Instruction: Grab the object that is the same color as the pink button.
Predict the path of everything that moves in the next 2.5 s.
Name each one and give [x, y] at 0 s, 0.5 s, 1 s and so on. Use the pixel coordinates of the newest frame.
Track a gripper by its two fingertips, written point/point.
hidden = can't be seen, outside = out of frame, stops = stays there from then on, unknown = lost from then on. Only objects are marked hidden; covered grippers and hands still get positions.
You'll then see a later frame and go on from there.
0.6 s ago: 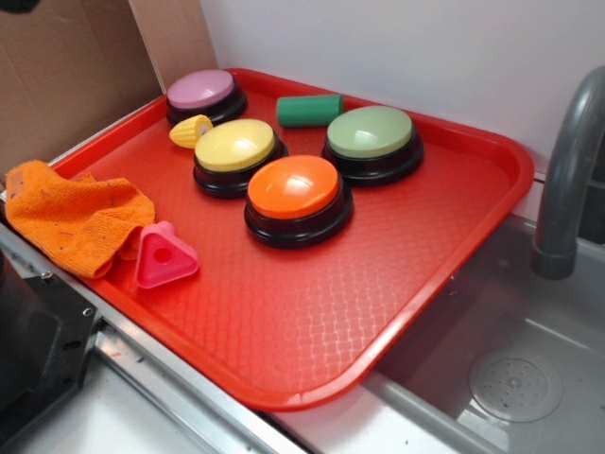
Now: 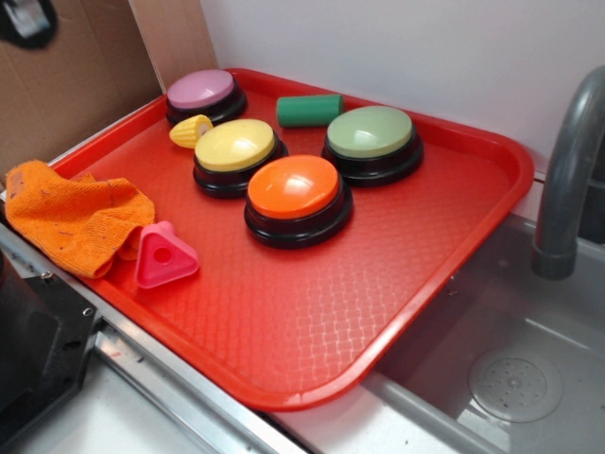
pink triangular plastic toy: [165, 256] [165, 256] [165, 256] [165, 256] [171, 256] [144, 201]
robot's right gripper: [5, 21]/[50, 37] [107, 128]/[134, 162] [146, 201]/[157, 243] [161, 223]/[168, 259] [172, 229]/[177, 250] [138, 168]/[151, 183]

